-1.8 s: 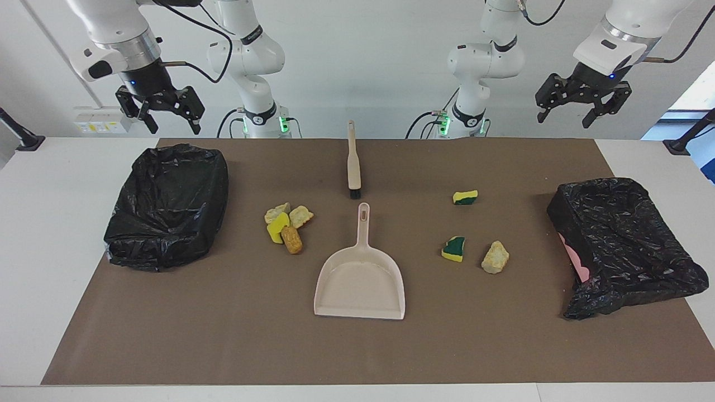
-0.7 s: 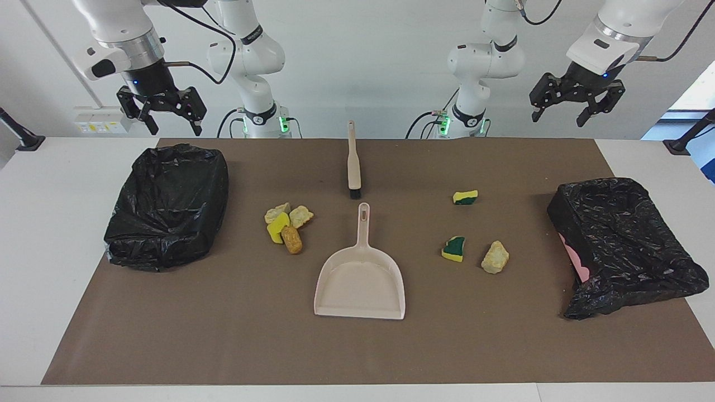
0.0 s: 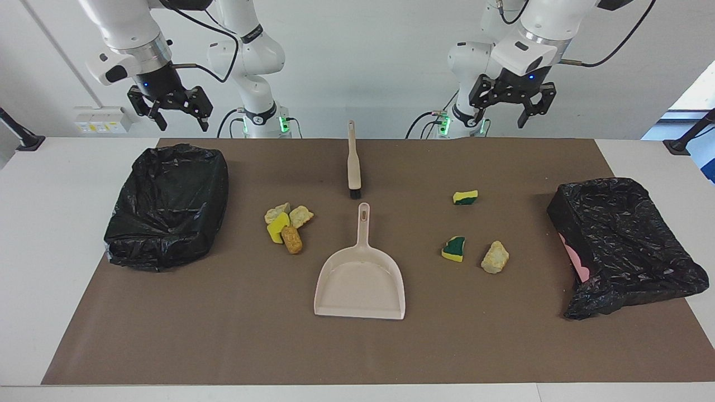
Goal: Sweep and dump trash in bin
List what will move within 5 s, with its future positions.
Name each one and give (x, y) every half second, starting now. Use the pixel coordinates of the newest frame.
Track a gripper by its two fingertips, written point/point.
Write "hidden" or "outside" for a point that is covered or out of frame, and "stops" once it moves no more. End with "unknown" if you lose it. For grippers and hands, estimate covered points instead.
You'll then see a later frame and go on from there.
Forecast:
beige hand brush: (354, 166) (354, 166) (354, 166) (354, 166) (354, 166) (354, 166) (364, 171) (405, 192) (464, 218) (519, 241) (537, 250)
robot's left gripper: (465, 119)/(504, 124) (401, 123)/(436, 128) (363, 131)/(393, 136) (346, 134)/(372, 138) (341, 143)/(366, 146) (349, 145)/(359, 146) (359, 146)/(366, 146) (405, 168)/(413, 168) (474, 198)/(482, 198) (527, 218)/(536, 218) (524, 221)/(533, 221)
robot's right gripper: (166, 128)/(205, 129) (167, 129)/(205, 130) (167, 129)/(205, 130) (168, 129)/(206, 130) (168, 130)/(206, 130) (168, 130)/(206, 130) (168, 132)/(206, 132) (193, 155)/(232, 155) (275, 212)/(310, 214) (335, 229)/(367, 230) (354, 224)/(383, 223)

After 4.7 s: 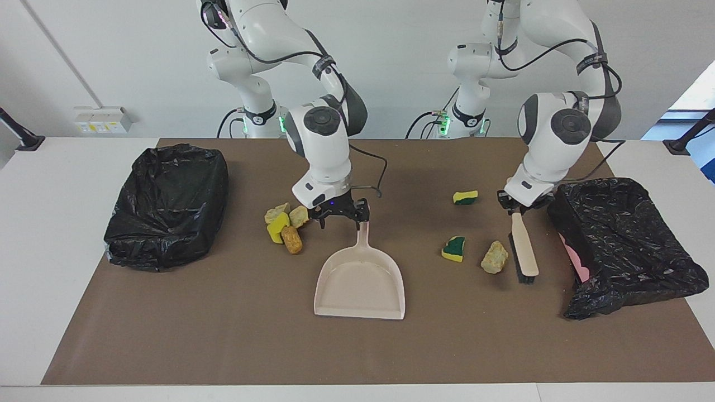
beige hand brush: (522, 242) (545, 253) (491, 231) (497, 222) (505, 193) (471, 176) (465, 189) (468, 204) (471, 216) (457, 216) (420, 202)
beige dustpan: (360, 276) (360, 276) (373, 275) (380, 274) (376, 241) (385, 217) stops
small yellow-green sponge piece: (465, 198) (465, 198) (465, 198) (465, 198) (465, 198) (465, 198) (465, 205) (464, 218) (463, 228) (447, 228) (406, 210)
green-topped yellow sponge piece: (452, 249) (452, 249) (450, 248) (450, 248) (450, 248) (450, 248) (450, 248) (450, 248) (450, 248) (433, 256) (416, 267)
large pale bread chunk: (495, 257) (495, 257) (470, 253) (474, 252) (474, 252) (473, 252) (473, 252) (473, 253) (472, 254) (452, 257) (430, 256)
robot's left gripper: (534, 223)/(543, 223) (511, 217)/(520, 218) (486, 202)/(494, 203) (495, 167)/(503, 166) (463, 151)/(470, 147) (443, 161)/(448, 156) (442, 183)/(446, 177) (447, 197)/(452, 192) (451, 197)/(458, 195) (429, 189)/(437, 190) (413, 170)/(421, 172)
robot's right gripper: (344, 230)/(375, 230) (354, 225)/(381, 224) (361, 227)/(371, 226) (343, 207)/(353, 202) (328, 191)/(333, 183) (342, 196)/(346, 188) stops

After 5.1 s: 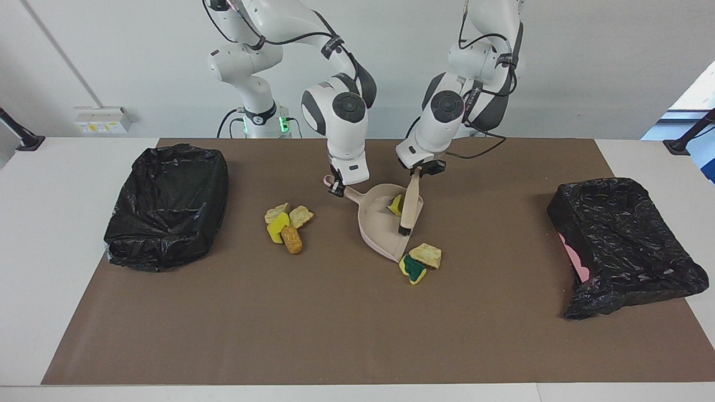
beige hand brush: (411, 199) (425, 203) (453, 241) (464, 256) (436, 250) (412, 236) (414, 221) (424, 221) (416, 209) (393, 176) (385, 162)
beige dustpan: (384, 217) (383, 217) (380, 221) (381, 221) (381, 221) (381, 221) (381, 221) (375, 224) (324, 223) (234, 196) (184, 179)
small yellow-green sponge piece: (397, 205) (409, 219) (406, 240) (406, 241) (389, 226) (372, 214) (366, 212) (361, 215) (307, 213) (218, 184) (167, 168)
green-topped yellow sponge piece: (412, 269) (412, 269) (412, 269) (412, 269) (398, 258) (384, 243) (380, 234) (378, 239) (328, 239) (238, 213) (189, 196)
large pale bread chunk: (426, 256) (426, 256) (426, 256) (426, 256) (411, 242) (395, 227) (388, 221) (383, 224) (333, 222) (245, 195) (195, 177)
robot's left gripper: (416, 168)/(424, 171) (432, 181)/(440, 185) (461, 213)/(470, 217) (473, 237)/(481, 241) (448, 229)/(456, 233) (424, 207)/(430, 212) (432, 194)/(439, 198) (432, 192)/(441, 194) (407, 182)/(415, 181) (381, 152)/(388, 151) (376, 139)/(383, 139)
robot's right gripper: (340, 196)/(345, 188) (339, 195)/(344, 188) (337, 194)/(343, 187) (339, 193)/(345, 186) (339, 193)/(345, 186) (339, 193)/(345, 186) (338, 193)/(344, 186) (326, 199)/(331, 192) (269, 192)/(276, 184) (183, 158)/(194, 150) (82, 133)/(92, 124)

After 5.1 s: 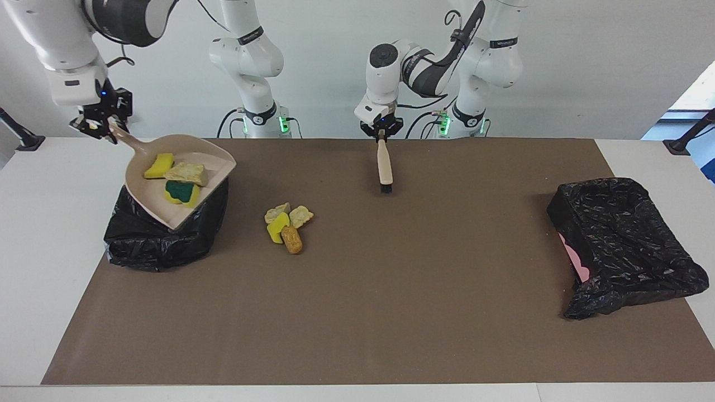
beige dustpan: (175, 176) (137, 155) (132, 157) (132, 160) (128, 161) (104, 159) (92, 144) (144, 135) (240, 159) (290, 197) (329, 229)
small yellow-green sponge piece: (159, 165) (120, 149) (128, 157) (134, 161) (136, 162) (140, 171) (142, 184) stops
green-topped yellow sponge piece: (181, 193) (148, 170) (161, 172) (166, 176) (169, 178) (166, 183) stops
large pale bread chunk: (187, 174) (151, 153) (155, 158) (159, 161) (162, 164) (187, 165) (200, 165) stops
robot's left gripper: (374, 138)/(381, 138) (371, 138)/(384, 138) (370, 142)/(390, 141) (385, 174)/(414, 174) (443, 181)/(480, 181) (515, 140)/(559, 140) (545, 122)/(589, 125) (552, 108)/(597, 112) (553, 113)/(596, 117) (553, 112)/(596, 115) (552, 108)/(595, 111)
robot's right gripper: (72, 129)/(81, 121) (72, 136)/(76, 127) (68, 146)/(70, 137) (74, 156)/(74, 147) (58, 153)/(58, 143) (45, 147)/(47, 137) (27, 119)/(30, 109) (94, 106)/(100, 96) (190, 120)/(199, 113) (257, 147)/(269, 145) (326, 188)/(337, 186)

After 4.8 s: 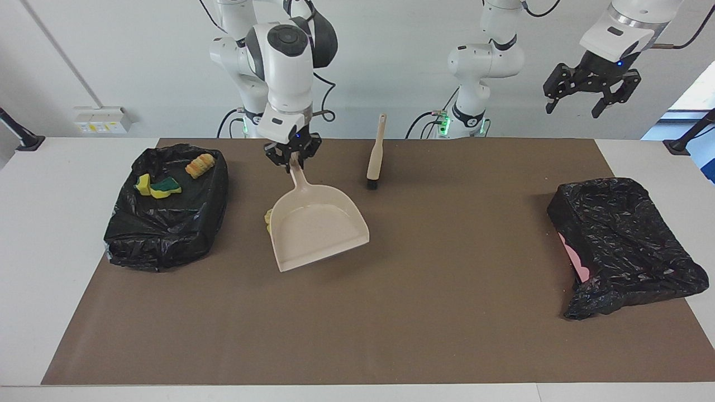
beige dustpan: (315, 220) (351, 243) (381, 269) (393, 277) stops
robot's left gripper: (551, 108)/(594, 111) (552, 111)/(594, 114) (552, 111)/(595, 114) (553, 111)/(595, 114) (552, 111)/(595, 115) (546, 126)/(590, 129) (483, 178)/(524, 182) (425, 220)/(462, 225) (394, 240)/(428, 245) (376, 234)/(408, 238) (374, 233)/(405, 236)
robot's right gripper: (299, 177)/(311, 174) (359, 207)/(370, 206) (381, 229)/(392, 228) (374, 230)/(397, 228) (354, 205)/(386, 202) (354, 149)/(384, 150) (356, 141)/(384, 142) (362, 137)/(387, 140) (368, 132)/(393, 134) (378, 134)/(388, 135) (377, 137)/(385, 137)

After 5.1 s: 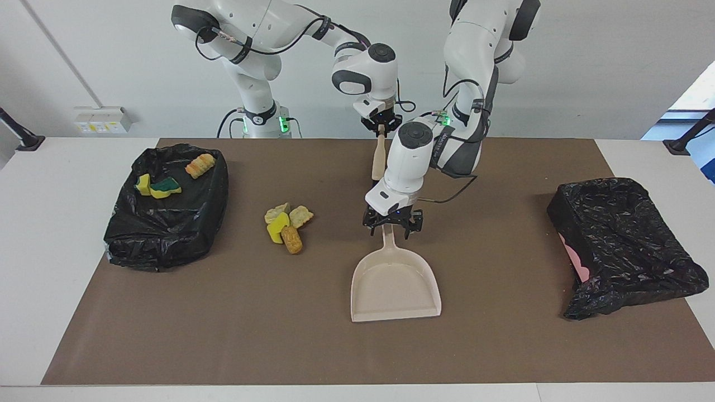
beige hand brush: (380, 156) (361, 159) (341, 165) (297, 189) (271, 202) (265, 206) (296, 212) (338, 210) (331, 210) (270, 218) (288, 216)
beige dustpan: (394, 278) (392, 278) (396, 283) (396, 273) (395, 264) (394, 252) (388, 233) (387, 226) stops
small pale bread piece: (277, 213) (277, 213) (277, 213) (277, 213) (277, 213) (277, 213) (289, 215) (284, 229) (285, 228) (292, 226) (301, 227)
small pale bread piece: (301, 217) (301, 217) (301, 217) (301, 217) (301, 217) (301, 217) (318, 213) (345, 208) (338, 211) stops
yellow sponge piece: (277, 228) (277, 228) (277, 228) (277, 228) (278, 228) (278, 228) (306, 226) (350, 227) (348, 230) (338, 234) (338, 234)
brown bread nugget: (292, 240) (292, 240) (292, 240) (292, 240) (292, 240) (292, 240) (316, 244) (355, 246) (357, 246) (351, 250) (351, 250)
robot's left gripper: (374, 233)/(405, 236) (386, 238)/(396, 239) (400, 241)/(410, 243) (416, 231)/(425, 237) (427, 228)/(433, 236) (431, 222)/(433, 231) (420, 212)/(422, 221) (424, 210)/(427, 218) stops
robot's right gripper: (373, 138)/(380, 138) (357, 139)/(364, 141) (336, 144)/(343, 146) (298, 154)/(306, 156) (266, 172)/(274, 174) (269, 181)/(277, 182) (286, 190)/(294, 190) (332, 184)/(340, 182) (291, 180)/(300, 180) (264, 188)/(272, 189) (296, 187)/(304, 186)

